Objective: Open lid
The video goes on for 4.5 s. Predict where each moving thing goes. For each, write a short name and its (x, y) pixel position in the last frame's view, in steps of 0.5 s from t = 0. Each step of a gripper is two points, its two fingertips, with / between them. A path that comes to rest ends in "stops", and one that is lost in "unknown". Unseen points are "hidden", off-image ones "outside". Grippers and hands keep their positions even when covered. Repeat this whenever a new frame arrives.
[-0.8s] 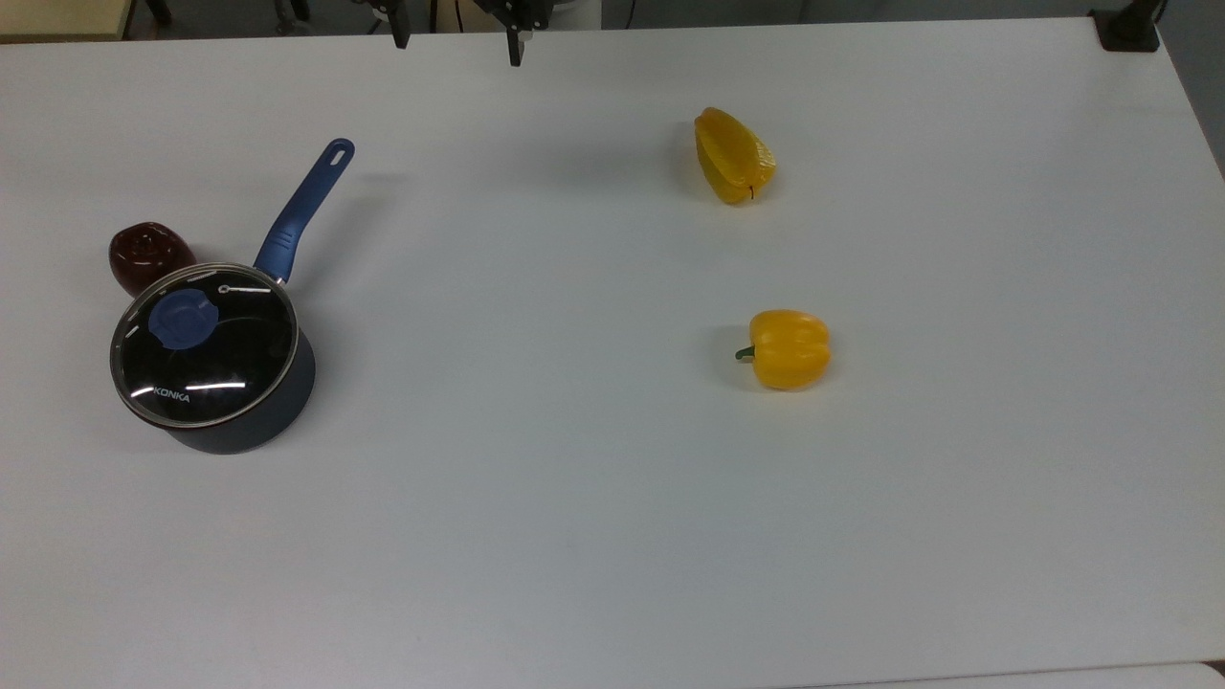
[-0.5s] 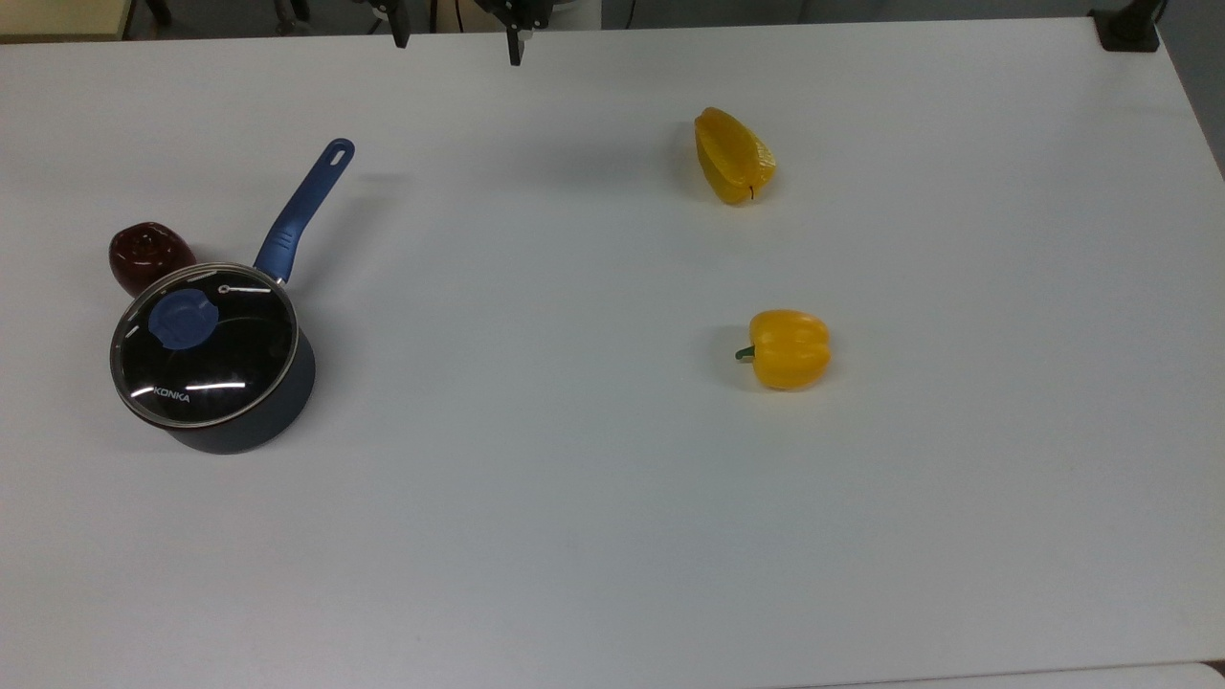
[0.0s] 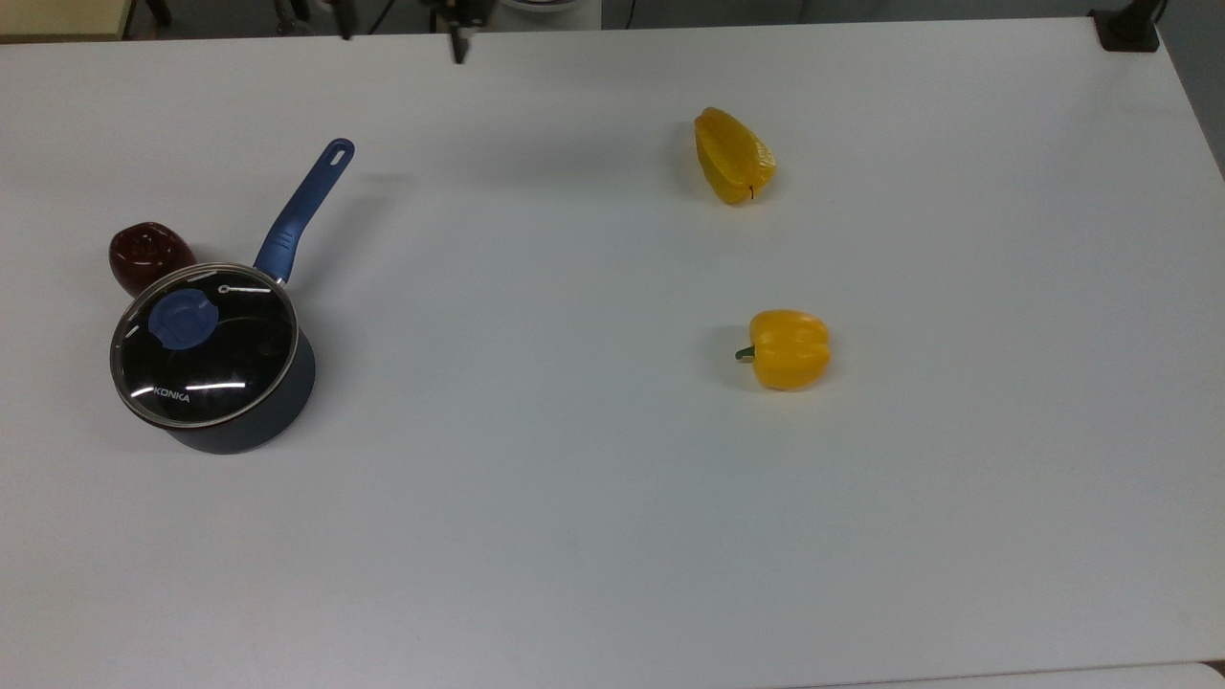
glass lid with blue knob: (203, 344) (203, 344) (203, 344) (203, 344) (201, 344) (198, 329) (314, 327) (508, 344) (563, 365) (569, 369)
gripper: (349, 35)/(451, 57) (186, 140)/(278, 174) (130, 249)/(216, 285) (136, 303)/(219, 337) (146, 311)/(216, 340) (138, 302)/(196, 328) (246, 286)/(300, 315) (473, 311)/(527, 337) (541, 337)/(595, 358) (534, 333)/(607, 362)

